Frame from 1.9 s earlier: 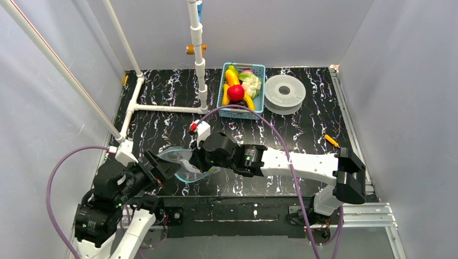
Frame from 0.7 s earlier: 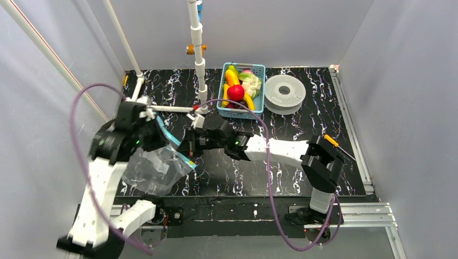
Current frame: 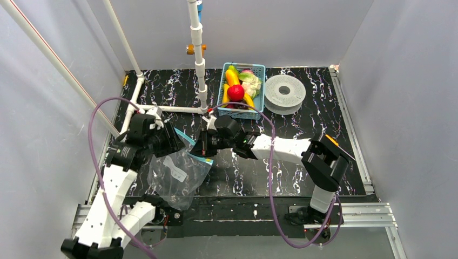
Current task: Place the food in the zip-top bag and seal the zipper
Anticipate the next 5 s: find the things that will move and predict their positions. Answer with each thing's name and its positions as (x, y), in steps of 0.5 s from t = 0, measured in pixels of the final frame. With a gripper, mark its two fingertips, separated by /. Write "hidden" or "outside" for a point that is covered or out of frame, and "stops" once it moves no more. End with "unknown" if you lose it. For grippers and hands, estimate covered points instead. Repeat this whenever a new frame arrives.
clear zip-top bag with blue zipper: (177, 171) (177, 170) (177, 167) (177, 159) (173, 159) (172, 159) (173, 159) (175, 156) (176, 153) (175, 150) (172, 142)
red apple: (235, 93) (235, 93) (235, 93) (235, 93) (235, 93) (235, 93) (236, 93) (240, 95) (233, 109) (212, 133) (201, 143)
robot's left gripper: (175, 148)/(184, 145) (177, 154)/(190, 149) (183, 156)/(185, 155) (176, 146)/(176, 146) (177, 146)/(177, 146) (177, 146)/(177, 146) (180, 147)/(180, 147) (186, 136)/(186, 136) (186, 144)/(186, 144) stops
robot's right gripper: (188, 155)/(188, 155) (189, 158)/(189, 158) (189, 158)/(189, 158) (195, 150)/(197, 149) (212, 129)/(225, 126) (230, 92)/(249, 91) (227, 92)/(243, 88) (232, 91)/(248, 88) (219, 113)/(233, 111) (191, 138)/(201, 134) (193, 142)/(205, 138)

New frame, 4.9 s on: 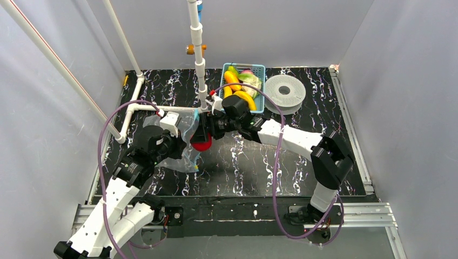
dark round fruit: hidden hidden (240, 104) hidden hidden hidden hidden hidden hidden (242, 95) (236, 116)
robot's right gripper: (191, 141)/(201, 137) (189, 144)/(202, 140) (188, 143)/(202, 136) (191, 139)/(206, 130) (220, 135)/(235, 129) (233, 121)/(252, 117) (233, 104)/(251, 101) (234, 107)/(250, 104) (237, 106)/(249, 104) (237, 91)/(249, 89) (227, 128)/(238, 126)

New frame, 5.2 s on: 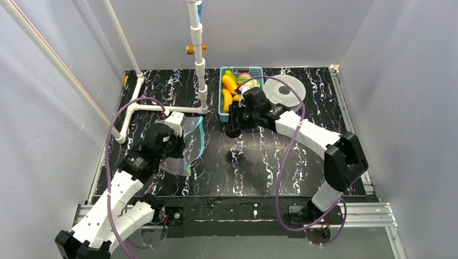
dark round fruit: (233, 130) (221, 139) (208, 145) (198, 147) (192, 144) hidden hidden hidden hidden hidden hidden
robot's right gripper: (226, 129)/(237, 127) (214, 140)/(224, 137) (202, 144)/(212, 139) (190, 146)/(199, 141) (185, 143)/(194, 138) (182, 143)/(196, 135) (197, 135)/(212, 126) (204, 133)/(219, 129) (235, 98)/(252, 94) (244, 108)/(257, 102) (248, 101)/(254, 98)

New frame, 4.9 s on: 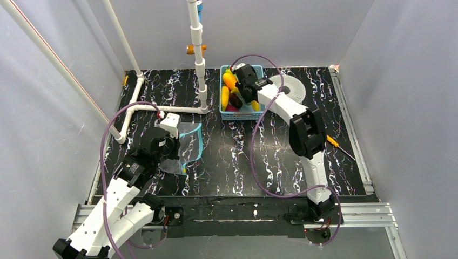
yellow banana: (250, 99) (249, 94) (228, 132) (222, 146) (206, 146) (197, 145) (194, 148) (192, 152) (190, 156) (192, 153) (193, 142)
robot's right gripper: (249, 97)/(254, 94) (250, 95)/(256, 93) (223, 138)/(229, 134) (223, 149)/(228, 144) (202, 146)/(208, 142) (194, 146)/(201, 143) (189, 140)/(200, 136) (194, 148)/(208, 142) (201, 157)/(211, 151) (200, 160)/(206, 157) (207, 153)/(212, 150)

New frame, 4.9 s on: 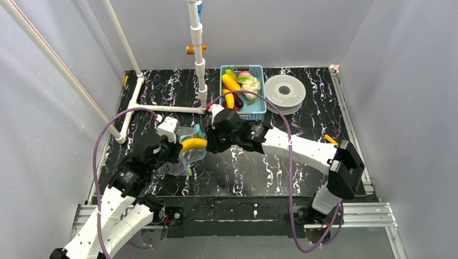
yellow banana: (195, 145) (188, 132) (185, 152) (183, 155) stops
yellow banana: (229, 99) (229, 99) (229, 99) (229, 99) (229, 99) (229, 99) (233, 87) (235, 110) (223, 149) (204, 158) (193, 148)
robot's right gripper: (207, 148)/(211, 146) (198, 136)/(202, 134) (205, 143)/(217, 136) (233, 115)/(246, 113) (227, 100)/(239, 98) (226, 102)/(235, 100) (232, 93)/(238, 92) (239, 113)/(245, 112) (223, 159)/(227, 157) (204, 159)/(209, 159) (194, 147)/(199, 147)

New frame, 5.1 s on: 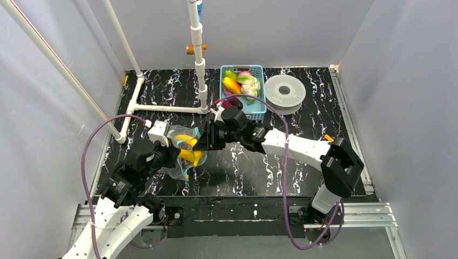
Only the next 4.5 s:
yellow banana: (191, 146) (187, 139) (185, 144) (183, 150) (181, 155) (180, 160) stops
robot's right gripper: (194, 147)/(199, 148) (188, 140)/(193, 142) (190, 143)/(203, 143) (229, 122)/(245, 118) (243, 118)/(261, 117) (237, 98)/(256, 95) (241, 95)/(258, 89) (243, 96)/(260, 89) (243, 89)/(259, 82) (248, 81)/(261, 74)

